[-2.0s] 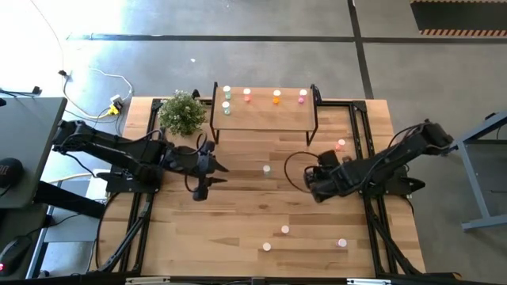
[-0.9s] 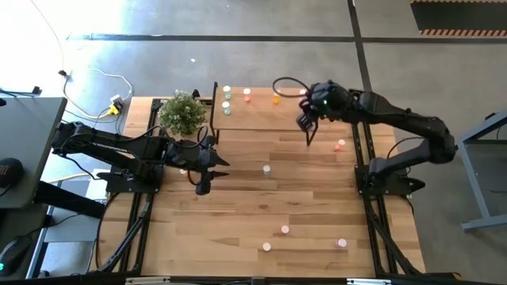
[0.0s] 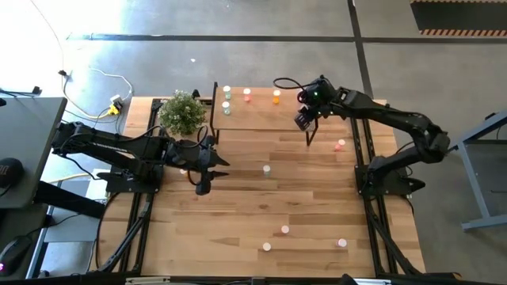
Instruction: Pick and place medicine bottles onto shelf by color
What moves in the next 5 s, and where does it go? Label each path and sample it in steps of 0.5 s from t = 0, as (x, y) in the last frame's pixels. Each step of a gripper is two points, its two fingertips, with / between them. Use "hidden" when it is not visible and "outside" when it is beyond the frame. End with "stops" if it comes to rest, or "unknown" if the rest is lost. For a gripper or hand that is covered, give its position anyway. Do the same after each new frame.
robot's left gripper: (230, 166)/(229, 174) (230, 165)/(229, 173) (229, 165)/(229, 173) (229, 165)/(229, 173) (229, 165)/(229, 173) (229, 165)/(229, 173) (229, 165)/(229, 173) (225, 164)/(225, 172) (218, 181)/(216, 189) (209, 199)/(207, 207) (201, 213)/(198, 221)
robot's right gripper: (299, 112)/(303, 108) (298, 111)/(301, 107) (298, 111)/(301, 107) (298, 111)/(302, 107) (296, 111)/(302, 106) (296, 109)/(302, 103) (296, 103)/(302, 97) (297, 119)/(303, 112) (296, 147)/(301, 140) (285, 180)/(289, 172) (277, 207)/(277, 197)

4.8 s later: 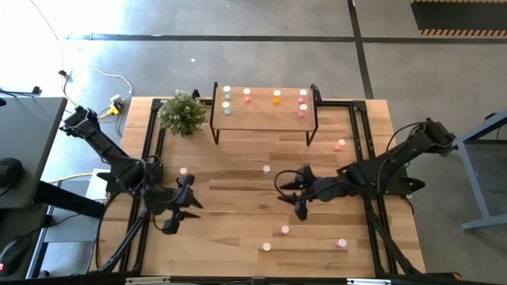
orange bottle with white cap: (267, 246) (267, 246) (267, 246) (267, 246) (267, 246) (267, 246) (267, 246) (266, 244) (262, 240) (259, 236) hidden
robot's right gripper: (278, 197)/(280, 188) (270, 215)/(270, 204) (265, 229)/(263, 216) (267, 243)/(263, 230) (268, 253)/(263, 241) (268, 254)/(264, 242) (268, 253)/(264, 241) (267, 251)/(265, 245) (265, 252)/(264, 245) (259, 239)/(258, 232) (261, 198)/(261, 190)

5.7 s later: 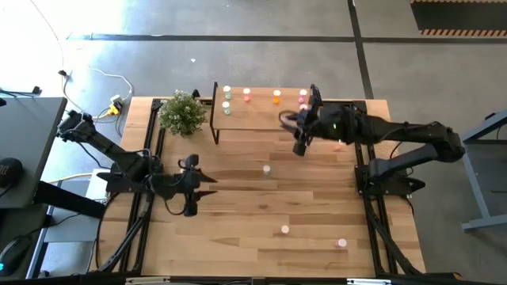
robot's left gripper: (217, 183)/(217, 192) (222, 161)/(223, 169) (223, 151)/(225, 158) (224, 149)/(225, 156) (224, 150)/(225, 158) (224, 150)/(225, 158) (224, 150)/(225, 158) (224, 150)/(225, 158) (224, 150)/(225, 158) (221, 149)/(222, 157) (218, 159)/(218, 166)
robot's right gripper: (281, 125)/(283, 119) (286, 109)/(288, 103) (278, 110)/(280, 105) (275, 111)/(278, 106) (274, 111)/(277, 106) (275, 110)/(277, 106) (275, 110)/(279, 104) (274, 109)/(279, 102) (276, 103)/(281, 96) (281, 125)/(284, 117) (283, 161)/(287, 153)

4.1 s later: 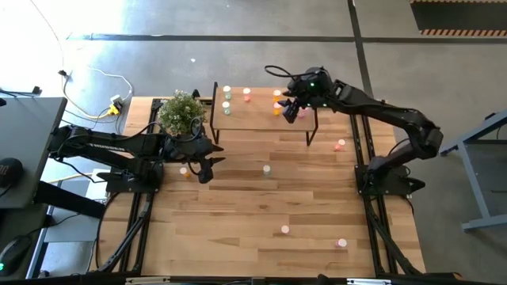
robot's left gripper: (224, 150)/(225, 158) (220, 149)/(221, 156) (218, 163)/(218, 170) (213, 184)/(212, 192) (208, 196)/(206, 204) (201, 208)/(199, 216) (198, 201)/(196, 211) (195, 185)/(196, 195) (190, 181)/(192, 191) (186, 179)/(189, 189) (184, 174)/(188, 183)
robot's right gripper: (277, 102)/(282, 95) (281, 133)/(284, 125) (283, 167)/(287, 160) (290, 193)/(294, 185) (292, 213)/(296, 206) (288, 224)/(292, 216) (288, 223)/(292, 214) (283, 207)/(287, 199) (276, 188)/(282, 180) (273, 179)/(279, 172) (271, 175)/(277, 168)

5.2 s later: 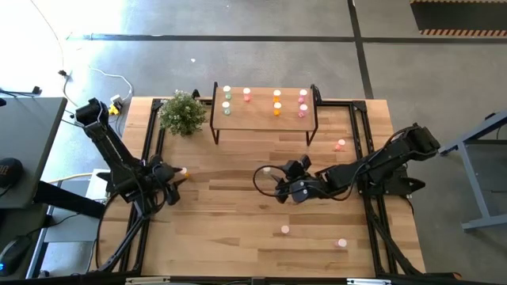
orange bottle with white cap: (185, 173) (185, 173) (185, 173) (185, 173) (185, 173) (185, 173) (185, 172) (192, 176) (201, 182) (206, 186) (210, 187)
robot's left gripper: (183, 170)/(187, 178) (182, 165)/(186, 173) (181, 164)/(187, 172) (180, 164)/(186, 171) (180, 163)/(185, 170) (181, 166)/(184, 170) (182, 167)/(185, 171) (191, 173)/(193, 177) (201, 180)/(202, 185) (208, 185)/(208, 190) (211, 184)/(211, 190)
robot's right gripper: (272, 175)/(277, 168) (272, 175)/(277, 168) (272, 175)/(277, 168) (272, 175)/(277, 168) (272, 175)/(277, 168) (272, 175)/(278, 168) (272, 176)/(278, 168) (269, 178)/(275, 170) (261, 183)/(264, 173) (255, 185)/(258, 173) (241, 193)/(243, 179)

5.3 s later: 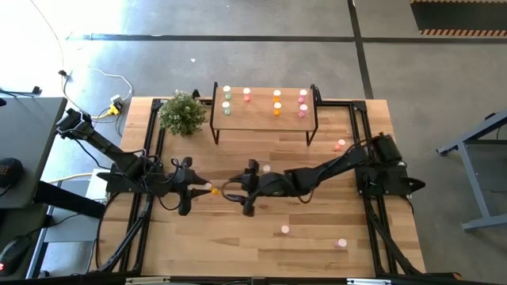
orange bottle with white cap: (212, 188) (214, 187) (216, 185) (217, 180) (218, 177) (218, 177) (224, 171) (230, 165) (253, 149) (275, 138) (281, 135)
robot's left gripper: (211, 185)/(211, 191) (212, 185)/(212, 191) (215, 180)/(216, 186) (217, 175)/(217, 182) (217, 174)/(218, 180) (217, 170)/(218, 182) (214, 166)/(215, 179) (211, 160)/(212, 173) stops
robot's right gripper: (228, 194)/(230, 180) (216, 194)/(218, 180) (215, 194)/(216, 181) (215, 185)/(215, 179) (215, 184)/(215, 179) (215, 185)/(216, 180) (217, 181)/(218, 176) (225, 171)/(226, 166) (249, 151)/(251, 146) (274, 140)/(277, 136) (276, 130)/(279, 127)

